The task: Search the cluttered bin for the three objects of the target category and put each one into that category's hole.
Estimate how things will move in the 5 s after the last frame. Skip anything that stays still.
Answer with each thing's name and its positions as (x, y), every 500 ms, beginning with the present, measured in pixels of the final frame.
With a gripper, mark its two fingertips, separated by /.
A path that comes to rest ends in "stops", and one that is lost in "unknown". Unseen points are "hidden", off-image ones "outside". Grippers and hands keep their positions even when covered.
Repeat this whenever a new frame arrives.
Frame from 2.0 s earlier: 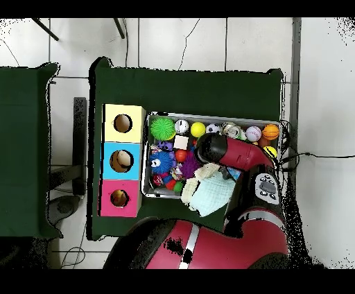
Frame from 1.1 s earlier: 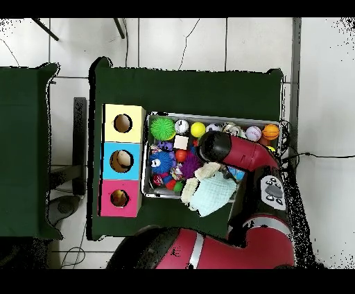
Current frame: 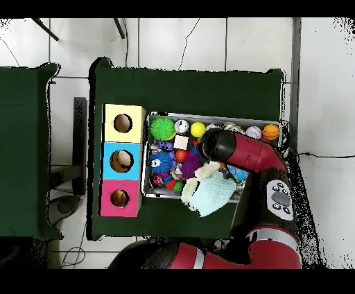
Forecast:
gripper: (219, 138)/(225, 147) (224, 141)/(230, 150) (232, 148)/(238, 156) (232, 146)/(239, 154) (232, 146)/(239, 153) (230, 142)/(237, 150) (225, 142)/(232, 149) (226, 148)/(232, 155) (231, 152)/(231, 152) (228, 151)/(228, 151) (225, 152)/(225, 152)

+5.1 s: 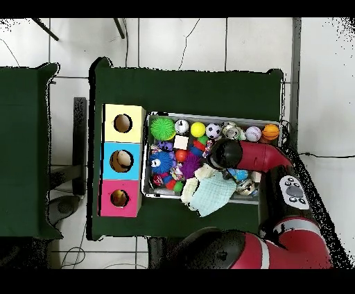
gripper: (225, 152)/(225, 152) (224, 150)/(224, 150) (222, 147)/(227, 152) (220, 145)/(227, 152) (220, 144)/(227, 151) (217, 148)/(224, 155) (217, 150)/(225, 157) (218, 150)/(225, 157) (218, 150)/(225, 157) (217, 152)/(224, 159) (214, 154)/(221, 161)

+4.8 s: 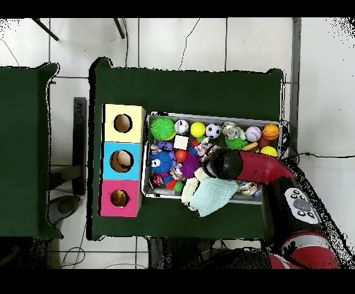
multicolored crumpled paper: (207, 149) (208, 152) (211, 156) stops
gripper: (215, 153)/(222, 160) (214, 159)/(221, 166) (216, 167)/(223, 174) (218, 168)/(225, 176) (217, 169)/(223, 176) (218, 166)/(225, 174) (220, 166)/(227, 173) (222, 164)/(229, 171) (222, 162)/(229, 170) (225, 152)/(232, 160) (225, 141)/(233, 149)

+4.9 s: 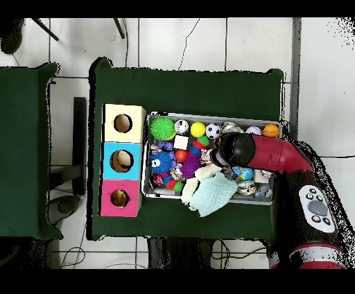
gripper: (226, 145)/(233, 153) (223, 140)/(230, 147) (219, 140)/(227, 147) (217, 143)/(225, 149) (218, 142)/(226, 149) (220, 142)/(228, 149) (223, 149)/(231, 155) (221, 155)/(228, 161) (220, 159)/(228, 165) stops

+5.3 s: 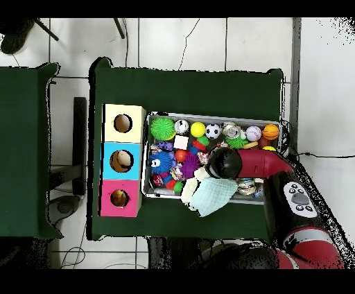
gripper: (218, 154)/(226, 161) (218, 153)/(226, 160) (218, 154)/(226, 160) (221, 148)/(229, 155) (221, 144)/(229, 151) (218, 145)/(226, 152) (210, 149)/(218, 155) (212, 150)/(220, 156) (221, 151)/(229, 158) (223, 145)/(231, 152) (222, 140)/(230, 147)

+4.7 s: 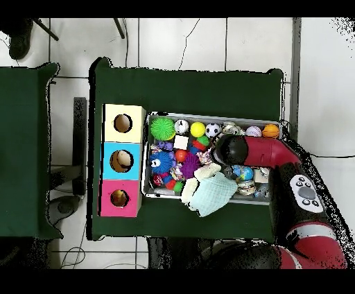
gripper: (222, 141)/(230, 148) (223, 140)/(230, 146) (224, 137)/(232, 144) (225, 136)/(233, 142) (227, 137)/(227, 137) (226, 136)/(226, 136) (226, 137)/(226, 137) (225, 138)/(225, 138) (224, 139)/(224, 139) (219, 140)/(219, 140) (215, 140)/(215, 140)

